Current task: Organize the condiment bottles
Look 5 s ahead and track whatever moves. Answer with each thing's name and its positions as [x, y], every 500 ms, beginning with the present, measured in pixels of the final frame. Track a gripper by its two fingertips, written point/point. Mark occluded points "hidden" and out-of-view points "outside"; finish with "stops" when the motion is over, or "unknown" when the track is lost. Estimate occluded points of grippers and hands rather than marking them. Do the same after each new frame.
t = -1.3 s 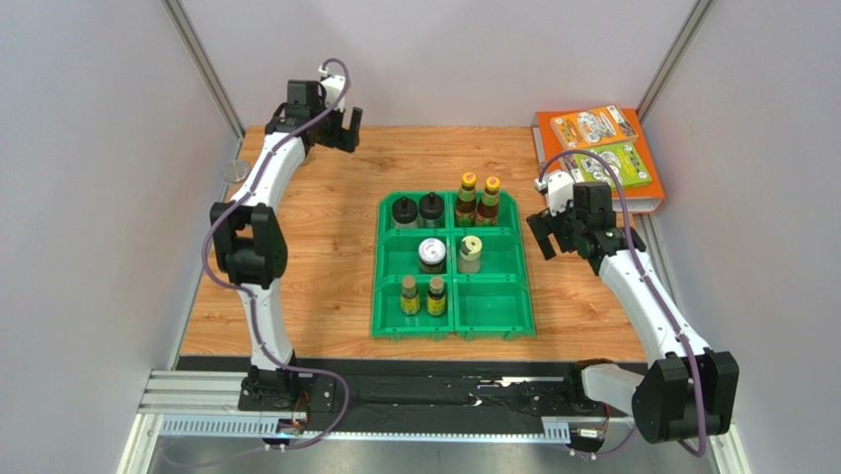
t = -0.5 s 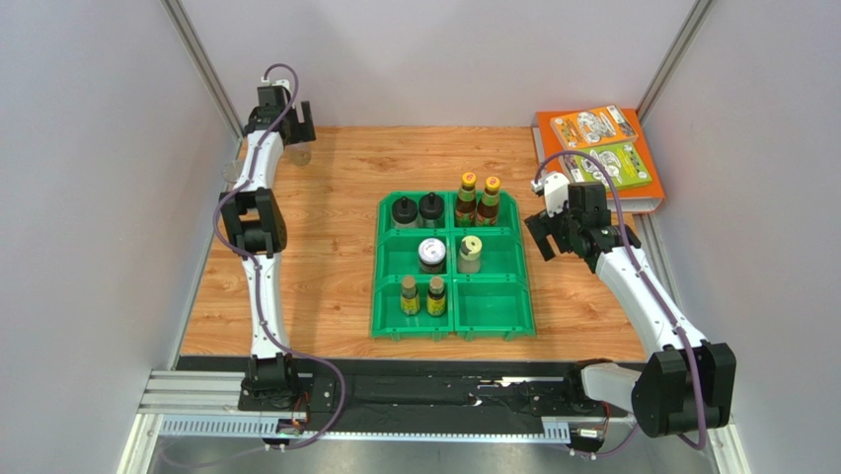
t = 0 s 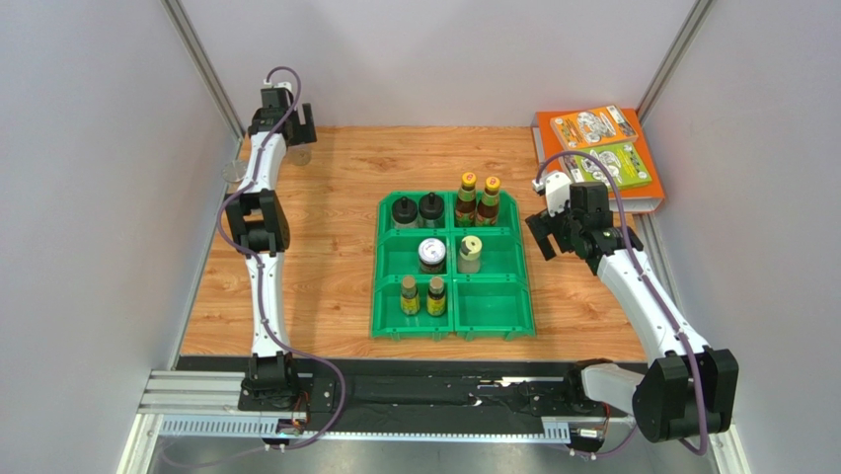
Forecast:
pink-capped spice jar: [300, 150] [305, 149] [311, 148] [315, 147] [314, 147] [312, 147] [311, 147] [312, 150] [314, 159] [314, 177] [315, 200]
robot's left gripper: [280, 142]/[310, 137] [279, 143]/[309, 139] [290, 141]/[318, 136] [296, 139]/[321, 131] [298, 147]/[324, 137] [299, 158]/[324, 146] [302, 157]/[319, 148] [305, 160]/[322, 151] [305, 169]/[323, 163] [304, 188]/[322, 187] [301, 206]/[317, 214]

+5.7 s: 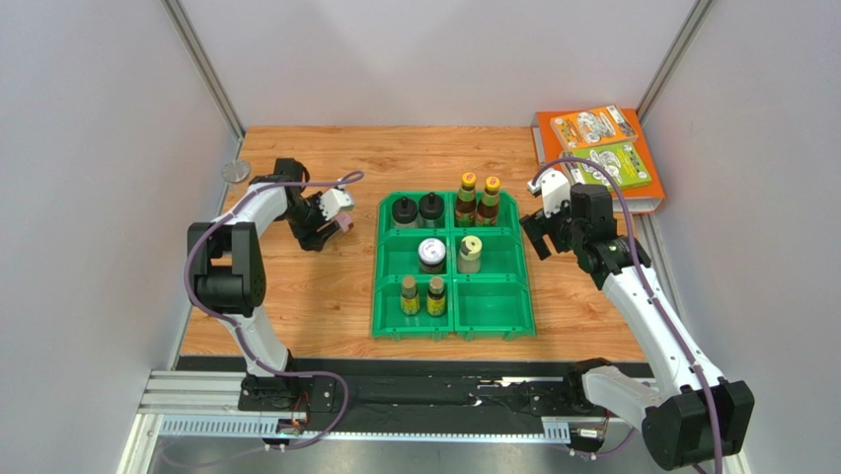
pink-capped spice jar: [336, 225] [334, 222] [334, 221] [335, 221] [338, 206] [379, 214] [409, 237] [429, 245] [436, 242] stops
robot's left gripper: [312, 232]/[321, 250] [312, 220]/[325, 246] [314, 228]/[325, 249] [312, 229]/[321, 246] [320, 213]/[329, 233] [358, 214]/[363, 242] [391, 237]/[391, 268] [411, 245]/[409, 275] [414, 244]/[412, 274] stops
robot's right gripper: [536, 238]/[570, 217] [536, 238]/[570, 217] [536, 238]/[570, 216] [534, 238]/[568, 217] [515, 240]/[545, 214] [478, 233]/[491, 209] [463, 238]/[464, 219] [447, 243]/[451, 224] [442, 252]/[445, 234] [437, 258]/[439, 240] [436, 253]/[438, 246]

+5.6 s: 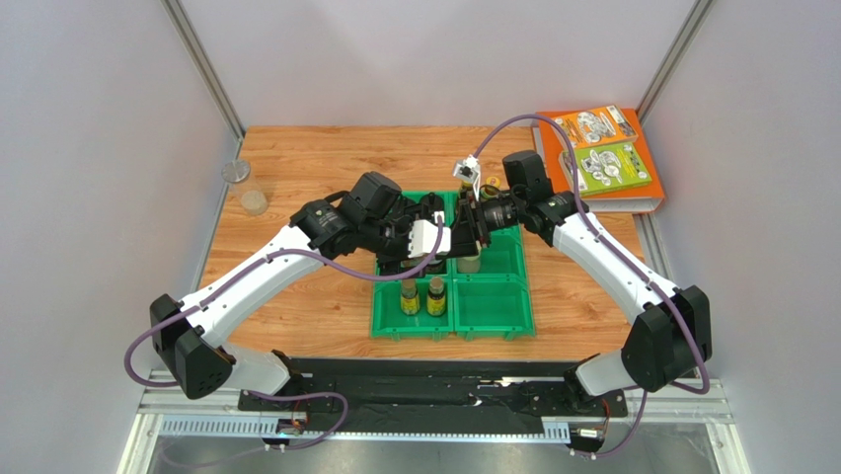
pink-capped spice jar: [440, 242] [438, 231] [476, 229] [506, 255] [499, 255] stops
robot's left gripper: [418, 237]/[416, 275] [394, 213]/[399, 255] [304, 188]/[334, 215] [295, 197]/[328, 219] [296, 197]/[329, 220] [297, 197]/[330, 220] [297, 198]/[330, 220] [243, 162]/[283, 174] [217, 166]/[254, 172] [215, 171]/[251, 175] [223, 177]/[258, 180]
robot's right gripper: [436, 254]/[438, 246] [442, 248]/[447, 238] [492, 231]/[501, 216] [522, 263]/[528, 247] [511, 259]/[517, 244] [507, 261]/[513, 247] [499, 264]/[512, 235] [518, 248]/[541, 211] [520, 276]/[544, 240] stops

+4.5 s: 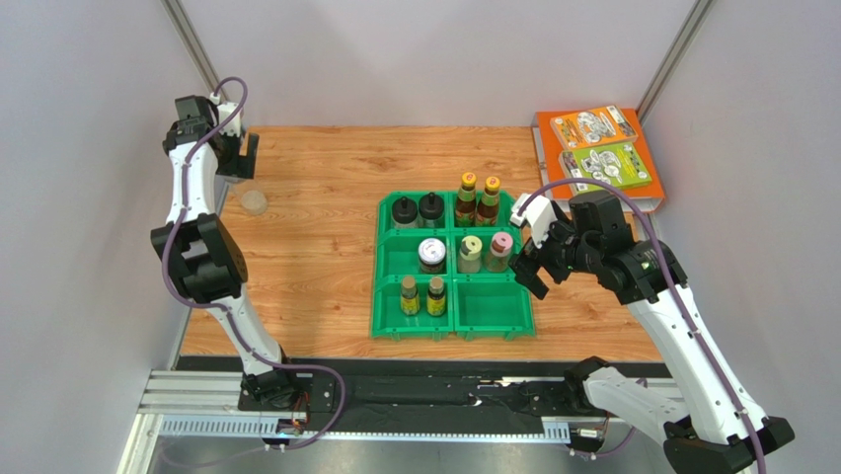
tall clear jar with metal lid: [244, 186] [244, 186] [259, 160] [257, 140] hidden hidden [256, 137] stops
robot's left gripper: [215, 171]/[251, 175] [223, 177]/[258, 179] [242, 180]/[244, 180] [231, 180]/[263, 182] [251, 156]/[283, 159] [245, 133]/[278, 135] [232, 142]/[261, 132] [224, 135]/[251, 121] [218, 142]/[244, 125] [235, 139]/[257, 122] [256, 150]/[271, 130]
robot's right gripper: [518, 279]/[542, 243] [517, 279]/[540, 244] [516, 279]/[540, 244] [515, 279]/[539, 244] [514, 277]/[537, 242] [517, 276]/[541, 243] [531, 281]/[559, 250] [536, 273]/[565, 248] [538, 273]/[567, 248] [540, 269]/[570, 244] [544, 267]/[574, 244]

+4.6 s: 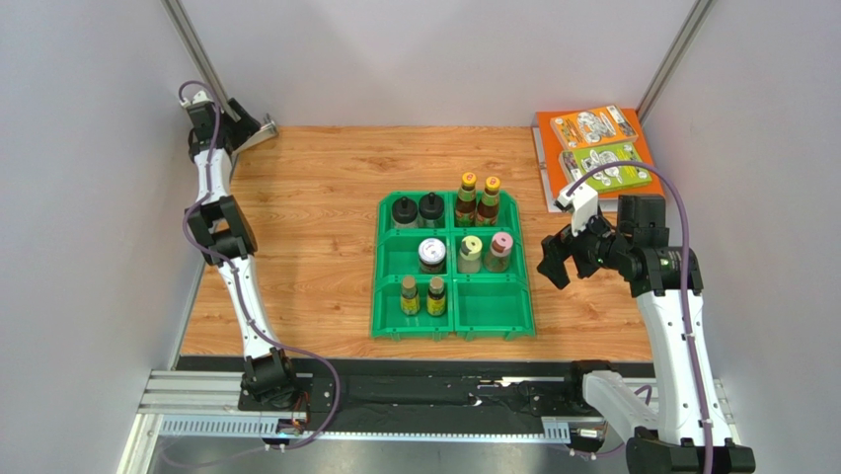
robot's left gripper: [238, 142]/[258, 124] [257, 149]/[271, 129] [262, 154]/[280, 139] [242, 124]/[271, 116] [234, 127]/[265, 123] [224, 157]/[256, 161] [222, 148]/[252, 158] [237, 146]/[266, 158] [258, 164]/[258, 164] [224, 146]/[224, 146] [219, 145]/[219, 145]

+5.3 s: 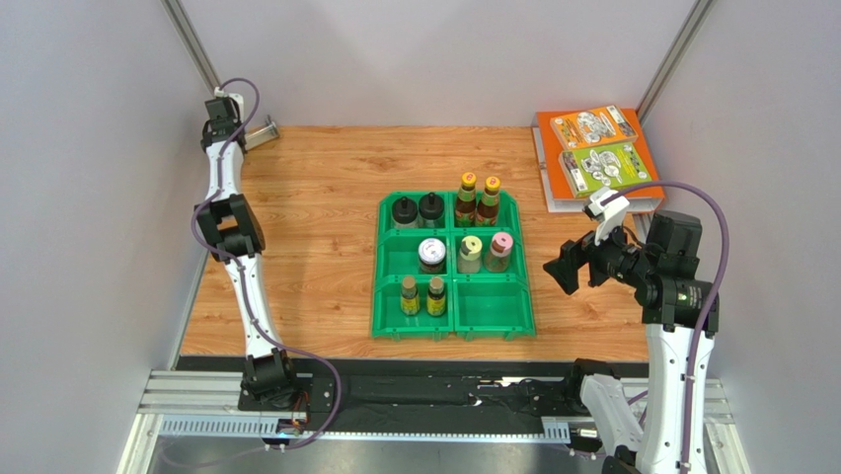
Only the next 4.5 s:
robot's left gripper: [228, 151]/[228, 151] [237, 161]/[237, 161] [252, 162]/[255, 165] [230, 143]/[248, 162] [234, 133]/[245, 154] [236, 122]/[246, 147] [238, 121]/[246, 147] [249, 128]/[257, 154] [266, 125]/[276, 152] [258, 126]/[267, 149]
robot's right gripper: [546, 266]/[578, 243] [546, 266]/[578, 243] [545, 261]/[576, 239] [543, 249]/[571, 227] stops

